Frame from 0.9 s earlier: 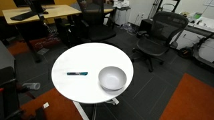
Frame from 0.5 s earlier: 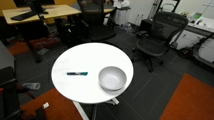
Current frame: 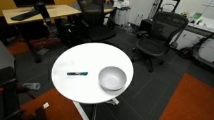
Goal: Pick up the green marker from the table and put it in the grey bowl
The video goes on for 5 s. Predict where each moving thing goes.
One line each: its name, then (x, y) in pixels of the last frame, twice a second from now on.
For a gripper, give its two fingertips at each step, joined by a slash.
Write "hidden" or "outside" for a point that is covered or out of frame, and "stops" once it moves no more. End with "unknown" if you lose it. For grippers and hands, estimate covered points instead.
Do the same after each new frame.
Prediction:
green marker: (77, 73) (77, 73) (77, 73) (77, 73) (77, 73) (77, 73) (77, 73) (77, 73) (77, 74) (81, 69) (91, 61)
gripper: (51, 24)/(46, 18) (63, 40)/(63, 32) (68, 55)/(72, 46) (70, 67)/(75, 58) (72, 73)/(76, 63) (73, 76)/(78, 66) (75, 79)/(79, 69) (77, 79)/(79, 73) (79, 76)/(79, 74) (82, 71)/(82, 69) (92, 63)/(93, 61)

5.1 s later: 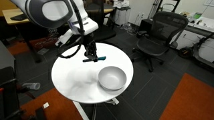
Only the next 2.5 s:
green marker: (94, 60) (105, 59) (108, 66) (110, 74) (112, 81) (112, 81)
gripper: (96, 61)/(97, 59) (107, 61)/(108, 58) (112, 68)/(112, 66) (114, 71)/(115, 68) (115, 73)/(117, 65) (115, 73)/(118, 62)

